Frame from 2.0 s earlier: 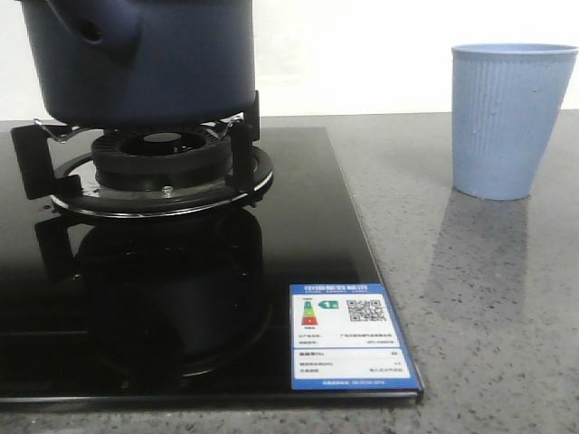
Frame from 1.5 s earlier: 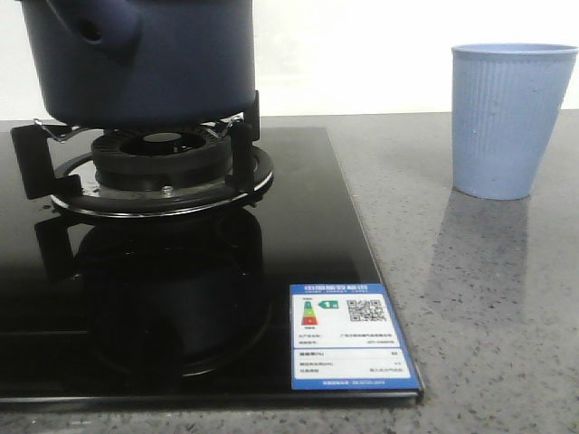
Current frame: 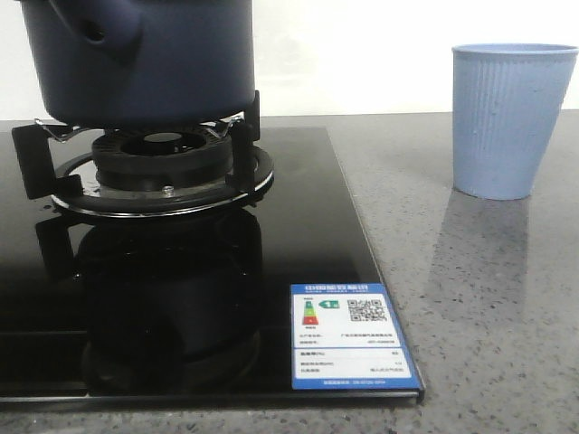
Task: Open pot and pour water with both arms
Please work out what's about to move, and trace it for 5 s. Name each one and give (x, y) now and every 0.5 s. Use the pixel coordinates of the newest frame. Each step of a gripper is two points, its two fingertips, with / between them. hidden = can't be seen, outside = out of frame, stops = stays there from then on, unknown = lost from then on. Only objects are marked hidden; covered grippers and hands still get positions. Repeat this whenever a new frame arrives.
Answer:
light blue ribbed cup: (507, 119) (507, 119) (507, 119) (507, 119) (505, 119) (498, 119) (448, 38) hidden hidden hidden hidden
right black gripper: outside outside (531, 115)/(563, 96) (473, 144)/(528, 121) (446, 130)/(505, 111) (440, 135)/(497, 116) (395, 64)/(450, 52) outside outside outside outside

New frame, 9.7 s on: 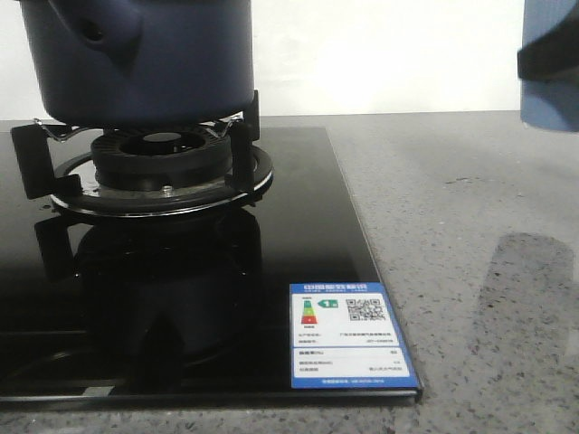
light blue ribbed cup: (574, 50) (556, 102) (537, 118) stops
right black gripper: (520, 64)/(561, 54) (502, 120)/(545, 104) (483, 135)/(529, 117) (525, 131)/(552, 113) (568, 128)/(574, 109) outside outside outside outside outside outside

